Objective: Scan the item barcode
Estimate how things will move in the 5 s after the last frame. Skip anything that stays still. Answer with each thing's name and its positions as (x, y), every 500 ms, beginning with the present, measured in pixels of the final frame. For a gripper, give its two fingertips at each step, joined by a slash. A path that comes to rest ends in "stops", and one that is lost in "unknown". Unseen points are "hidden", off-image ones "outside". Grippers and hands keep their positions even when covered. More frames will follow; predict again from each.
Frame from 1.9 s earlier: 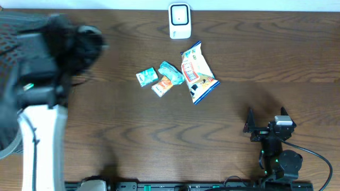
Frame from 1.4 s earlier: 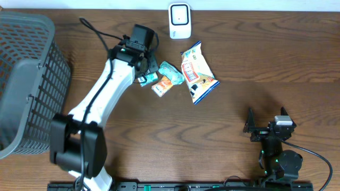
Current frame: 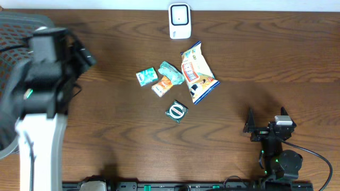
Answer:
robot's left gripper: (53, 70)/(79, 51) (10, 105)/(33, 77) stops
robot's right gripper: (250, 108)/(280, 107) (250, 108)/(280, 107) (234, 130)/(269, 110) (251, 122)/(299, 101) (223, 103)/(248, 65) (217, 45)/(233, 11) (179, 55)/(193, 17) (173, 40)/(200, 19) (191, 47)/(214, 35) (193, 56)/(213, 45) (195, 73)/(201, 70)

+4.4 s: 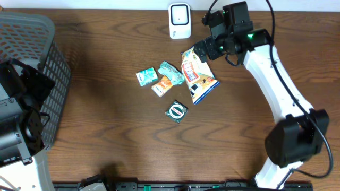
white and yellow snack bag: (199, 73) (197, 74) (205, 75) (217, 76) (217, 76) (218, 76) (221, 75) (206, 81) (198, 88) (198, 95) (198, 95)
robot's right gripper: (195, 50)/(217, 39) (193, 73)/(203, 68) (203, 64)/(203, 64) (210, 61)/(226, 55) (207, 67)/(227, 64) (218, 69)/(219, 68) (226, 68)/(228, 67) (166, 78)/(182, 66) (211, 72)/(211, 72) (175, 100)/(175, 100) (199, 83)/(199, 83)

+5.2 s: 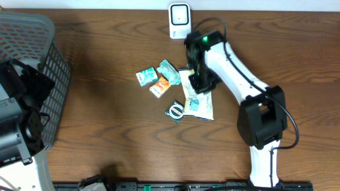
white and yellow snack bag: (198, 95) (188, 100) (188, 100) (184, 96) (180, 91) (181, 89) (188, 73) (193, 66) (195, 69) (196, 71) (192, 71)
light teal wipes packet: (169, 72) (169, 72) (170, 72) (168, 69) (164, 65) stops
dark green packet with white ring: (176, 111) (164, 113) stops
robot's right gripper: (204, 95)/(204, 95) (177, 101)/(177, 101) (212, 91)/(218, 90) (194, 83)/(201, 82) (190, 73)/(206, 72) (179, 100)/(188, 100) (196, 76)/(196, 76) (201, 76)/(216, 58) (205, 75)/(226, 72) (216, 71)/(234, 83) (196, 75)/(204, 85)

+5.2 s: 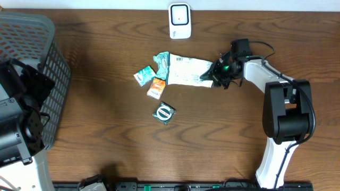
white and yellow snack bag: (190, 71) (195, 53) (190, 42) (190, 62) (195, 81) (195, 81) (188, 78) (178, 70) (180, 57) (180, 43) (176, 34)
light teal wipes packet: (163, 65) (163, 65) (163, 65) (163, 65) (163, 65) (162, 65) (160, 63) (157, 59) stops
small teal tissue pack: (144, 76) (144, 76) (144, 76) (144, 76) (142, 75) (140, 75) (139, 74) stops
robot's right gripper: (202, 78)/(202, 78) (205, 58)/(205, 58) (198, 51)/(198, 51) (199, 61)/(199, 61) (201, 90)/(204, 86) (202, 76)/(219, 73) (191, 71)/(204, 77) (187, 51)/(187, 51) (197, 44)/(197, 44) (198, 28)/(198, 28) (194, 28)/(194, 28)

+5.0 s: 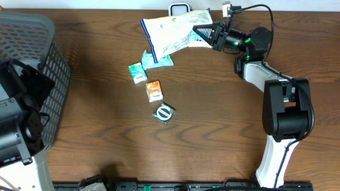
white and yellow snack bag: (176, 34) (184, 40) (229, 40) (211, 63) (201, 74) (198, 78) (189, 61) (186, 56) (185, 60) (185, 47) (184, 29)
robot's right gripper: (194, 28)/(194, 28) (200, 37)/(200, 37) (233, 35)/(233, 35) (203, 61)/(209, 56) (183, 56)/(208, 48) (187, 67)/(207, 77) (192, 61)/(197, 62) (181, 29)/(191, 27) (176, 67)/(190, 67) (186, 40)/(186, 40) (187, 25)/(187, 24)

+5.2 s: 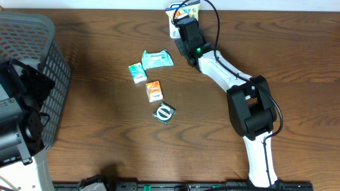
white and yellow snack bag: (184, 22) (196, 19) (263, 30) (324, 54) stops
light teal wipes packet: (157, 59) (157, 59) (157, 59) (157, 59) (157, 59) (156, 60) (162, 66) (181, 76) (199, 86) (210, 92) (210, 92)
robot's right gripper: (188, 34)/(188, 34) (194, 33)/(194, 33) (294, 43)/(304, 44) (238, 39)/(258, 44) (163, 41)/(183, 36) (156, 57)/(164, 56) (174, 62)/(174, 62) (218, 60)/(218, 60) (220, 73)/(220, 73) (167, 100)/(178, 82) (198, 89)/(215, 76)

